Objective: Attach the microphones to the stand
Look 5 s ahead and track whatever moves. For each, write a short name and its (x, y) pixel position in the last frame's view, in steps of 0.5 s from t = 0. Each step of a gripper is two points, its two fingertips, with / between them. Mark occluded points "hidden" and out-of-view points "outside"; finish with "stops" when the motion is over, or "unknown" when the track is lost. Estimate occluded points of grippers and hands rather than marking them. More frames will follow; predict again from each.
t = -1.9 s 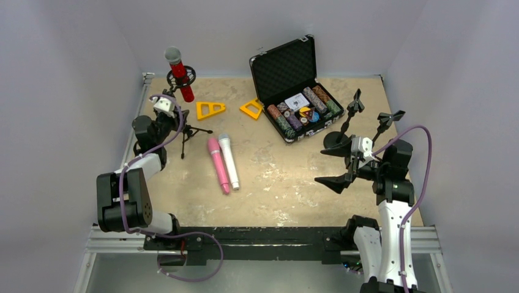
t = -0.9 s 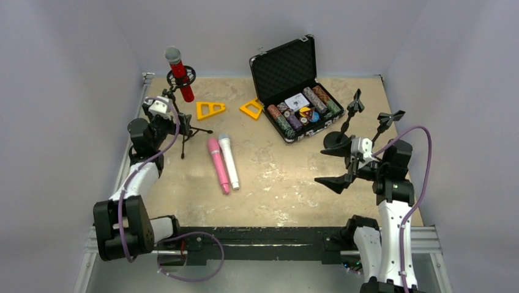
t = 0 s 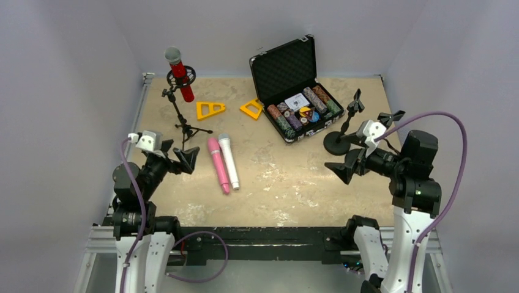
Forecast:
black round-base microphone stand: (344, 129) (344, 129) (344, 129) (344, 129) (343, 129) (332, 134) (309, 150) (295, 162) stops
robot's left gripper: (173, 140)/(197, 147) (181, 149)/(204, 157) (182, 149)/(204, 157) (182, 149)/(204, 157) (182, 149)/(204, 157) (182, 149)/(204, 157) (182, 149)/(205, 157) (184, 149)/(206, 157) (191, 149)/(210, 157) (201, 166)/(218, 164) (200, 170)/(219, 166)
robot's right gripper: (326, 162)/(342, 137) (353, 102)/(378, 96) (353, 90)/(377, 91) (350, 92)/(368, 93) (354, 92)/(361, 92) (346, 100)/(350, 99) (302, 128)/(304, 124) (286, 141)/(287, 133) (295, 137)/(300, 114) (303, 183)/(306, 158) (305, 186)/(308, 159)

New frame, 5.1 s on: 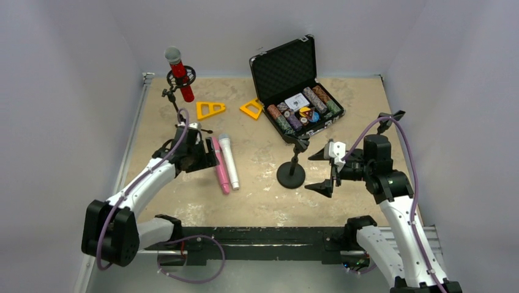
pink microphone: (219, 164) (219, 164) (216, 168) (214, 163) (232, 146) (277, 118) (300, 106) (303, 106) (305, 106) (303, 111) (291, 123)
robot's left gripper: (201, 167)/(218, 163) (207, 163)/(221, 160) (213, 163)/(221, 161) (207, 162)/(215, 160) (230, 141)/(235, 145) (287, 108)/(292, 115) (306, 103)/(311, 110) (307, 102)/(311, 109) (307, 102)/(313, 111) (298, 99)/(304, 114) (312, 112)/(315, 118)
robot's right gripper: (305, 185)/(308, 159) (305, 186)/(309, 159) (306, 186)/(309, 159) (306, 188)/(309, 161) (311, 190)/(311, 160) (305, 165)/(306, 136) (299, 139)/(301, 121) (297, 140)/(297, 130) (297, 142)/(295, 135) (297, 148)/(296, 140) (295, 149)/(294, 142)

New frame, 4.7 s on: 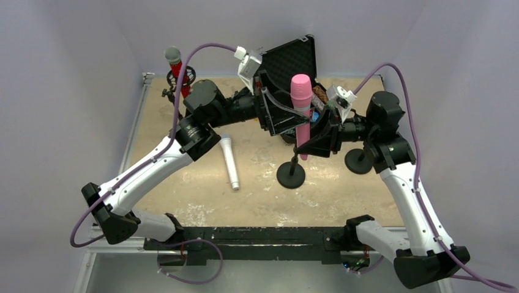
pink microphone: (302, 113) (280, 133) (259, 152) (240, 170) (249, 157) (262, 139) (280, 122) (289, 125) stops
robot's left gripper: (305, 103)/(309, 117) (311, 112)/(314, 119) (264, 136)/(267, 147) (248, 166)/(251, 177) (254, 162)/(257, 172) (265, 136)/(269, 146) (290, 118)/(293, 127) (298, 123)/(301, 132) stops
robot's right gripper: (296, 148)/(295, 140) (295, 150)/(294, 142) (306, 164)/(309, 131) (301, 156)/(303, 128) (297, 154)/(299, 130) (295, 147)/(295, 140) (294, 151)/(294, 142) stops

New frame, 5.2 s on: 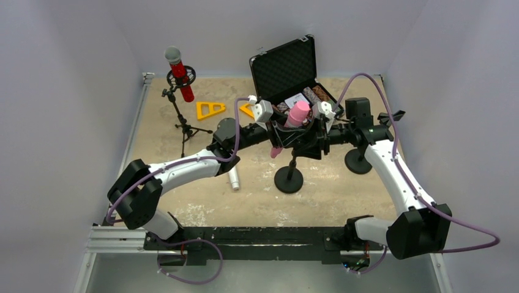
pink microphone: (291, 127) (290, 130) (289, 132) (291, 131) (294, 139) (295, 143) (295, 144) (295, 144) (289, 136) (268, 102) (251, 81)
black round-base microphone stand: (290, 167) (291, 167) (291, 171) (292, 172) (293, 173) (294, 173) (294, 173) (294, 173) (288, 169) (268, 141) (256, 122)
robot's left gripper: (302, 121)/(306, 130) (301, 124)/(304, 133) (301, 126)/(305, 134) (301, 122)/(305, 130) (297, 124)/(307, 144) (267, 128)/(280, 152) (229, 154)/(244, 176) (225, 165)/(240, 185) (223, 167)/(238, 186) (214, 168)/(231, 185) (209, 169)/(227, 185)
robot's right gripper: (293, 155)/(293, 143) (300, 158)/(299, 140) (299, 153)/(298, 150) (298, 154)/(297, 147) (298, 163)/(295, 144) (296, 165)/(293, 144) (292, 160)/(290, 150) (295, 160)/(293, 148) (294, 154)/(293, 147) (268, 119)/(268, 113) (253, 95)/(255, 89)

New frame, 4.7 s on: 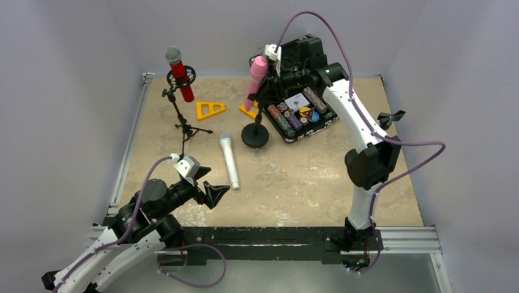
pink microphone: (255, 82) (247, 81) (242, 80) stops
black round-base microphone stand: (370, 146) (370, 146) (370, 146) (370, 146) (370, 146) (370, 146) (366, 145) (346, 144) (301, 152) (272, 174) (268, 182)
robot's left gripper: (211, 169)/(229, 185) (209, 169)/(227, 185) (196, 167)/(216, 183) (192, 166)/(212, 185) (199, 171)/(217, 192) (199, 171)/(217, 191) (198, 170)/(216, 191) (198, 170)/(217, 190) (197, 168)/(216, 187) (200, 169)/(219, 186) (209, 173)/(229, 180)
robot's right gripper: (257, 98)/(258, 92) (254, 99)/(256, 90) (267, 105)/(273, 85) (330, 129)/(349, 101) (366, 126)/(396, 129) (391, 109)/(409, 127) (385, 106)/(397, 119) (369, 108)/(373, 110) (302, 123)/(305, 119) (270, 149)/(271, 144) (270, 168)/(266, 143)

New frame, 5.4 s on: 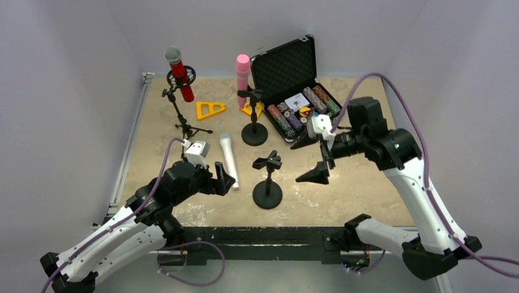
white microphone: (230, 161) (230, 161) (230, 161) (230, 161) (228, 162) (220, 158) (218, 148) (238, 120) (268, 101) stops
robot's left gripper: (213, 174)/(234, 179) (213, 165)/(236, 165) (221, 172)/(241, 172) (227, 171)/(240, 170) (224, 174)/(232, 174) (217, 172)/(224, 174) (212, 162)/(218, 169) (239, 134)/(243, 142) (267, 118)/(271, 126) (269, 111)/(273, 118) (270, 118)/(274, 125)
robot's right gripper: (295, 179)/(290, 149) (298, 187)/(297, 157) (299, 182)/(299, 153) (300, 181)/(300, 152) (302, 178)/(303, 150) (304, 182)/(303, 154) (310, 164)/(308, 132) (290, 146)/(284, 115) (266, 111)/(265, 95) (260, 118)/(257, 106) (256, 113)/(253, 106)

